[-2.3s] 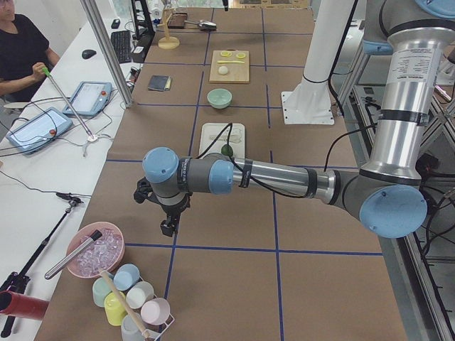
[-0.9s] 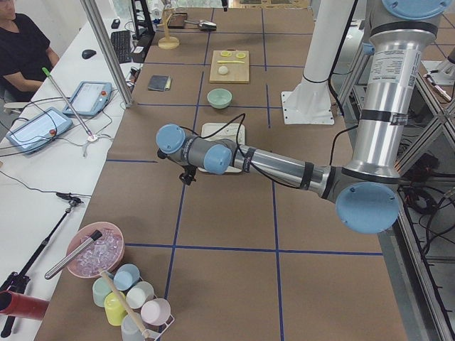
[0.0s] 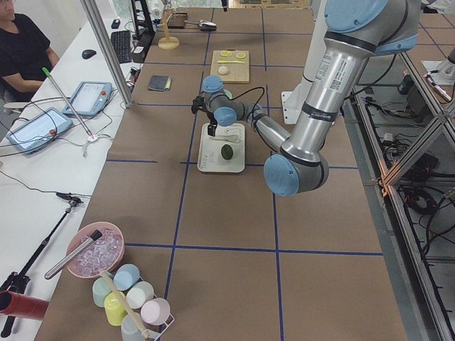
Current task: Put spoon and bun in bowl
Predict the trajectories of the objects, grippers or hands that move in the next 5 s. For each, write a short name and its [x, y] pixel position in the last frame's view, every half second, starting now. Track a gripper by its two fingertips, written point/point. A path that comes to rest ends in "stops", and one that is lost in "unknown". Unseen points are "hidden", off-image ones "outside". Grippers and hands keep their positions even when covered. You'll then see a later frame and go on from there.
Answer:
white spoon: [227, 138] [227, 138] [227, 138] [227, 138] [227, 138] [225, 123] [223, 110] [219, 105] [215, 100] [213, 97] hidden
robot's left gripper: [214, 136]/[220, 122] [218, 138]/[223, 125] [215, 142]/[221, 130] [216, 143]/[220, 133] [218, 139]/[219, 137] [217, 125]/[218, 123] [214, 97]/[215, 95] [211, 90]/[213, 87] [211, 93]/[216, 84] [206, 105]/[212, 93] [196, 115]/[206, 103]
robot's right gripper: [226, 11]/[224, 6] [226, 11]/[224, 6] [226, 11]/[224, 6] [226, 11]/[224, 6] [226, 11]/[224, 6] [226, 11]/[224, 6] [226, 12]/[224, 8] [225, 12]/[223, 8] [225, 18]/[223, 15] [223, 37]/[222, 33] [222, 64]/[224, 58]

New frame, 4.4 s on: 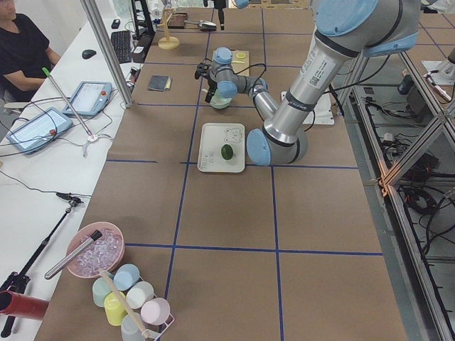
robot's left gripper: [208, 102]/[214, 89] [198, 112]/[207, 101] [196, 117]/[205, 105] [196, 117]/[205, 105] [196, 117]/[205, 106] [196, 117]/[205, 106] [196, 116]/[206, 105] [198, 120]/[208, 108] [199, 125]/[209, 113] [193, 137]/[205, 125] [180, 171]/[195, 158]
robot's right gripper: [223, 30]/[223, 26] [221, 57]/[223, 53] [224, 70]/[226, 64] [225, 71]/[227, 65] [225, 72]/[226, 67] [225, 71]/[225, 70] [223, 82]/[224, 81] [223, 90]/[224, 89] [222, 92]/[224, 88] [222, 79]/[225, 74] [219, 52]/[221, 47]

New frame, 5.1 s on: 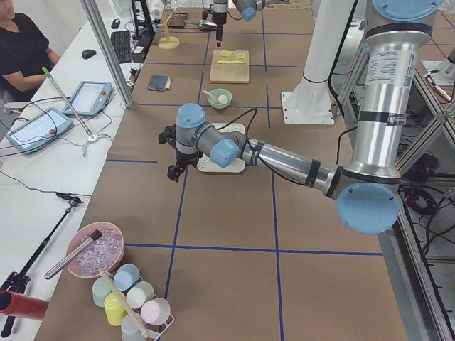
robot's left gripper: [177, 179]/[193, 166] [172, 212]/[189, 194] [183, 220]/[197, 198] [185, 219]/[196, 197] [184, 221]/[195, 199] [182, 221]/[193, 199] [178, 218]/[191, 196] [179, 219]/[191, 197] [180, 220]/[192, 198] [179, 219]/[191, 197] [178, 216]/[190, 194]
robot's right gripper: [219, 47]/[221, 42] [224, 26]/[223, 21] [230, 12]/[228, 7] stops

